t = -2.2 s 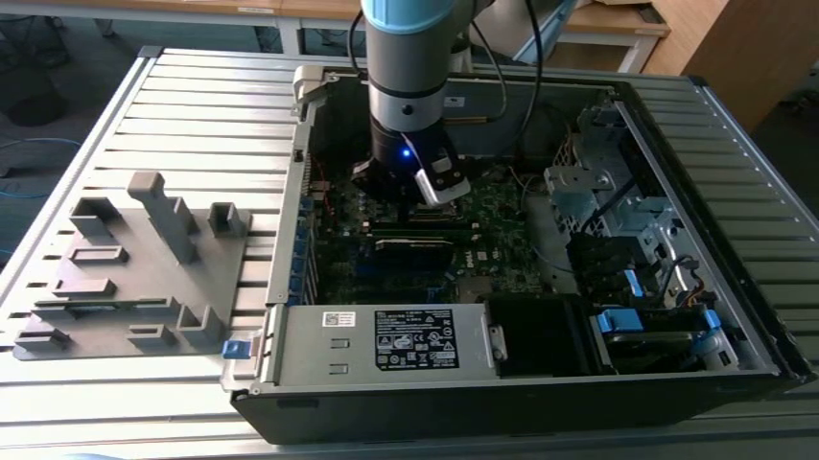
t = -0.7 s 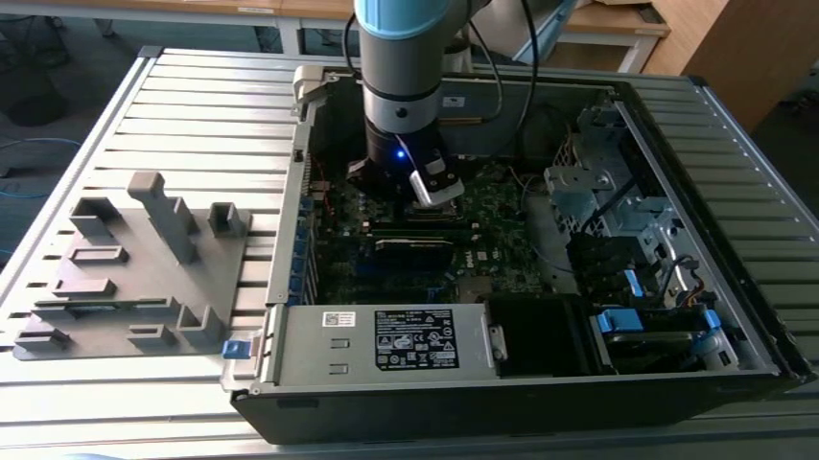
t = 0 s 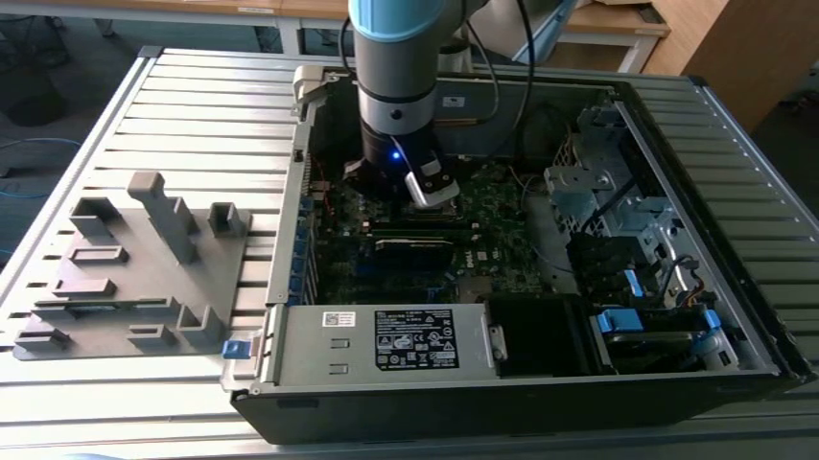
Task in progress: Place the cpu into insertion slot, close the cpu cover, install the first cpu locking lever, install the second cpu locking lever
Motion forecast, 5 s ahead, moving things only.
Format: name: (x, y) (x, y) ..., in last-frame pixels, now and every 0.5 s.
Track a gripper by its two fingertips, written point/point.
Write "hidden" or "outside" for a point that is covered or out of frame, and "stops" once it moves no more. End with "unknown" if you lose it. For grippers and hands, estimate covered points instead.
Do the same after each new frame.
gripper: (402, 216)/(402, 216) (401, 216)/(401, 216) (400, 217)/(400, 217) (400, 216)/(400, 216) (400, 212)/(400, 212) (401, 205)/(400, 205) (401, 201)/(400, 201) (403, 201)/(402, 201) (413, 201)/(412, 201) (425, 201)/(424, 201) (432, 199)/(432, 199)

